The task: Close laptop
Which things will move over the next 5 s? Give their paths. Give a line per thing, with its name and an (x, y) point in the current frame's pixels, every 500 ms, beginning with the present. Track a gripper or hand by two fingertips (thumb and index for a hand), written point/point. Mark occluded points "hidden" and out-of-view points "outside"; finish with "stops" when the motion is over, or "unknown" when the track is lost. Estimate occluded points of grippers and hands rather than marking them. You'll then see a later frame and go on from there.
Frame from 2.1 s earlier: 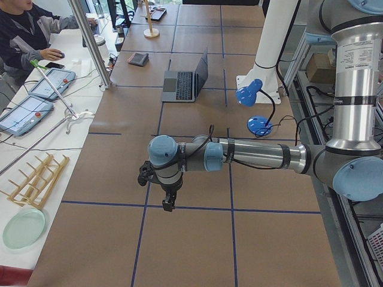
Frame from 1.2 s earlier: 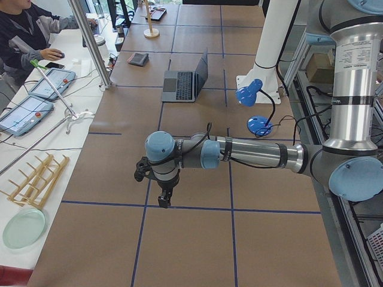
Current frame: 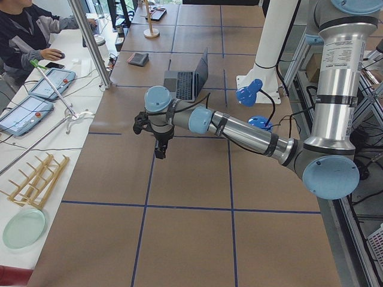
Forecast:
left gripper: (157, 157)/(162, 158) (171, 137)/(175, 138) (186, 120)/(189, 121) (197, 109)/(201, 110) (203, 102)/(206, 102) (207, 94)/(210, 95) (211, 87)/(214, 88) (211, 86)/(215, 87) (211, 86)/(214, 87) (210, 86)/(213, 86) (205, 85)/(209, 85)
right gripper: outside outside (199, 25)/(201, 25) (206, 33)/(208, 33) (210, 38)/(212, 38) (213, 41)/(215, 41) (216, 45)/(218, 45) (215, 45)/(217, 45) (213, 45)/(215, 45) (211, 45)/(213, 45) (207, 45)/(209, 45)

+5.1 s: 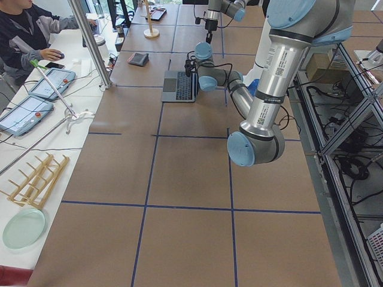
left gripper: (204, 84)/(208, 85) (200, 83)/(203, 84) (196, 82)/(199, 83) (191, 81)/(195, 82) (187, 82)/(190, 82) (181, 83)/(184, 84) (175, 87)/(179, 88) (172, 92)/(175, 93) (168, 96)/(171, 97) (165, 98)/(168, 99) (156, 110)/(160, 111)
right gripper: (206, 45)/(208, 45) (201, 46)/(204, 46) (197, 46)/(199, 46) (192, 47)/(194, 47) (187, 48)/(189, 48) (181, 51)/(183, 51) (177, 56)/(179, 56) (175, 61)/(177, 61) (173, 66)/(175, 66) (170, 65)/(172, 65) (171, 50)/(173, 50)
human hand on the left: (59, 51)/(63, 56) (58, 51)/(62, 56) (58, 51)/(62, 56) (57, 51)/(61, 55) (52, 47)/(54, 51) outside outside outside outside (13, 74)/(14, 78) (11, 75)/(11, 79)
human hand on the right: (92, 23)/(96, 25) (92, 23)/(96, 25) (92, 23)/(96, 25) (91, 23)/(96, 24) (78, 19)/(82, 22) (55, 26)/(57, 31) (37, 36)/(38, 42) (37, 39)/(39, 44) (37, 42)/(40, 46) (37, 44)/(42, 47) (40, 46)/(45, 47)

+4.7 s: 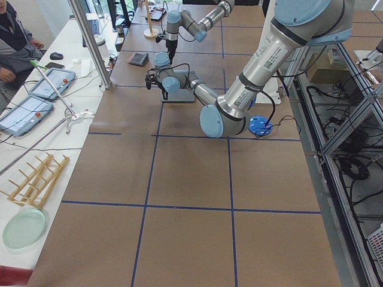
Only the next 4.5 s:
left gripper: (164, 99)/(166, 100) (151, 118)/(155, 120) (137, 136)/(144, 139) (146, 160)/(153, 162) (157, 184)/(164, 185) (168, 207)/(174, 208) stops
right gripper: (169, 64)/(171, 64) (173, 40)/(175, 40) (177, 15)/(179, 15) outside outside outside outside outside outside outside
human hand on the left: (13, 74)/(14, 78) (9, 75)/(9, 80) (5, 77)/(4, 82) (11, 70)/(13, 76) (18, 63)/(22, 69) (25, 55)/(32, 62) (34, 57)/(35, 65) (38, 58)/(36, 66) stops
human hand on the right: (38, 45)/(43, 47) (41, 46)/(46, 47) (45, 46)/(48, 48) outside outside outside (36, 46)/(41, 50) (37, 47)/(41, 51) (39, 50)/(42, 54) (40, 51)/(42, 56)

